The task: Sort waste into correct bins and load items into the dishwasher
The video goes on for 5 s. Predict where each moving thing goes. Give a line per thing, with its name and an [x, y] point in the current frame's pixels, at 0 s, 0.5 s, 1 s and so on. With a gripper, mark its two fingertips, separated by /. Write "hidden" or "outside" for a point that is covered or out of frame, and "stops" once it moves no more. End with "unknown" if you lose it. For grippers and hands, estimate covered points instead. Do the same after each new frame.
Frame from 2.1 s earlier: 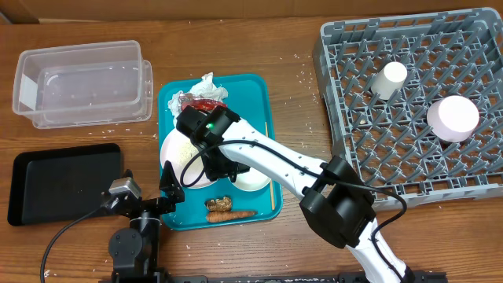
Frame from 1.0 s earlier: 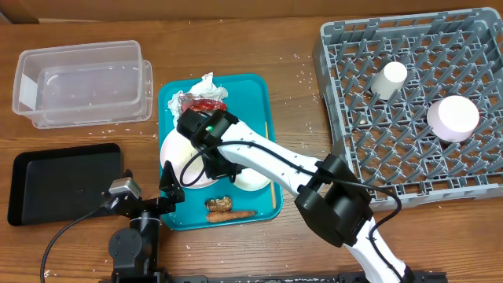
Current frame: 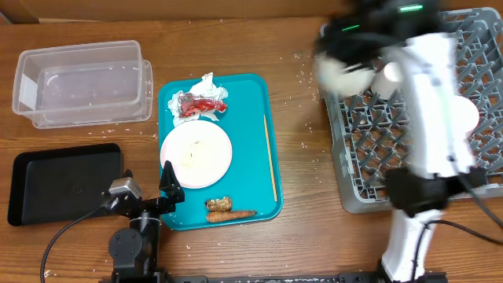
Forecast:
white bowl: [344, 72] [358, 84] [372, 96] [383, 107] [385, 111] [386, 114] [388, 118] [394, 129] [397, 145] stops
robot's left gripper: [130, 171]/[166, 162] [130, 171]/[166, 162] [130, 171]/[166, 162] [130, 171]/[166, 162] [130, 171]/[166, 162] [130, 171]/[166, 162] [130, 171]/[166, 162] [130, 171]/[166, 162] [130, 171]/[166, 162] [130, 171]/[166, 162] [142, 160]/[170, 157]
robot's right gripper: [340, 49]/[340, 49] [379, 63]/[379, 63] [394, 91]/[394, 91] [393, 91]/[393, 91] [394, 95]/[394, 95] [389, 97]/[389, 97] [390, 101]/[390, 102] [430, 105]/[433, 113] [464, 97]/[472, 108] [351, 76]/[389, 91] [279, 92]/[317, 91]

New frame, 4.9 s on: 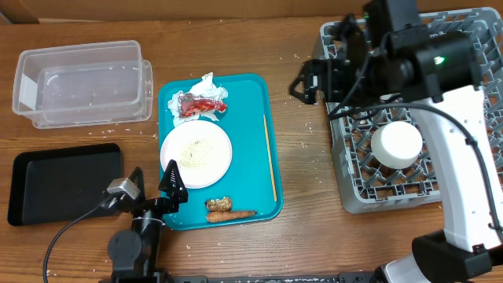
robot's left gripper: [141, 167]/[172, 160] [137, 152]/[161, 158] [153, 101]/[188, 103] [166, 70]/[199, 62] [128, 87]/[174, 76] [185, 110]/[229, 112] [210, 131]/[240, 132] [222, 146]/[246, 145] [224, 150]/[246, 149] [223, 146]/[242, 145] [224, 150]/[242, 149]
robot's right gripper: [287, 91]/[325, 92] [278, 92]/[317, 91] [304, 74]/[350, 71] [369, 55]/[418, 62] [421, 51]/[471, 68] stops

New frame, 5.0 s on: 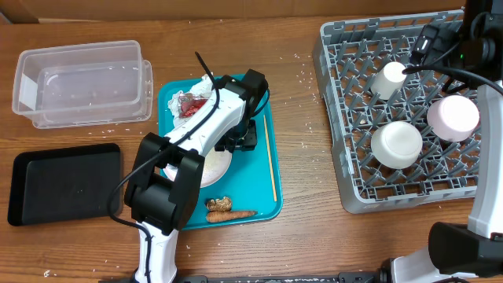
pale pink plate: [196, 154] [196, 154] [196, 154] [195, 155] [186, 156] [154, 151] [121, 147] [88, 147] [72, 148] [70, 149] [75, 153]
white rice: [196, 154] [196, 154] [196, 154] [196, 155] [189, 158] [158, 154] [126, 149] [93, 155] [79, 167] [74, 170] [77, 173]
robot's left gripper: [224, 150]/[242, 149] [224, 152]/[238, 151] [226, 152]/[238, 152] [228, 156]/[231, 156] [227, 154]/[227, 154] [214, 151]/[214, 151] [176, 129]/[177, 129] [104, 127]/[105, 126] [91, 117]/[92, 115] [87, 115]/[87, 115] [88, 122]/[88, 121]

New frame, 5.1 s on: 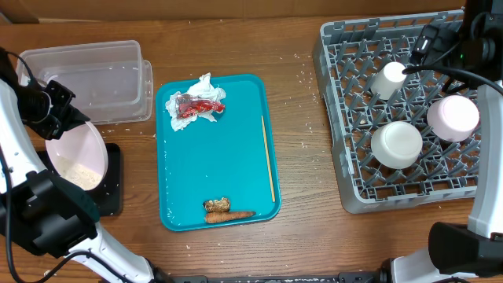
pale pink plate: [76, 153] [78, 149] [76, 149] [77, 146] [71, 143] [64, 141] [60, 142] [57, 145] [54, 145] [73, 145] [115, 140]
white rice: [79, 174] [81, 169] [80, 174] [79, 183] [79, 186] stops
robot's left gripper: [88, 120]/[88, 120] [86, 116]/[87, 115] [82, 115]/[82, 115] [74, 115]/[74, 115] [62, 117]/[62, 117] [48, 118]/[47, 118] [41, 115]/[41, 115] [42, 119]/[42, 119] [37, 121]/[37, 121] [38, 121]/[38, 121] [89, 104]/[89, 104]

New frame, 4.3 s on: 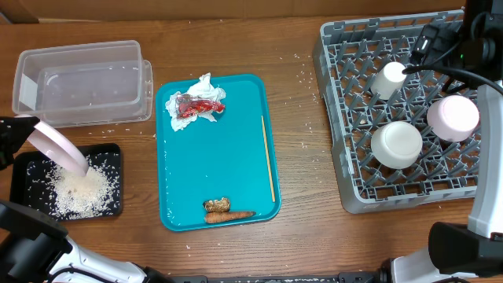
pale pink plate: [57, 146] [99, 142] [140, 138] [182, 134] [196, 147] [198, 149] [194, 153] stops
robot's left gripper: [38, 120]/[38, 120] [50, 111]/[50, 111] [159, 107]/[160, 106] [218, 127]/[219, 127] [233, 147]/[235, 147] [231, 150]/[235, 150] [227, 120]/[232, 120] [190, 76]/[228, 68] [192, 71]/[226, 69] [203, 91]/[219, 90] [210, 91]/[210, 91]

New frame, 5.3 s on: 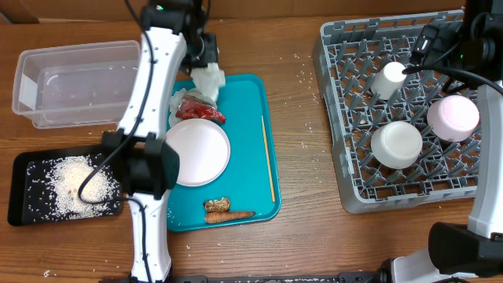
crumpled white napkin: [207, 81] [149, 61] [106, 80] [91, 105] stops
red wrapper: [200, 110] [200, 110] [200, 110] [200, 110] [200, 110] [201, 111] [201, 112] [195, 107] [177, 91] [158, 76] [131, 82]
robot's left gripper: [203, 63]/[204, 63] [155, 36]/[155, 36] [62, 58]/[96, 34] [153, 57]/[184, 44] [196, 88]/[227, 82] [191, 102]/[219, 87] [200, 109]/[212, 102] [206, 106]/[206, 105] [210, 95]/[210, 95] [168, 64]/[168, 64] [87, 72]/[102, 49]

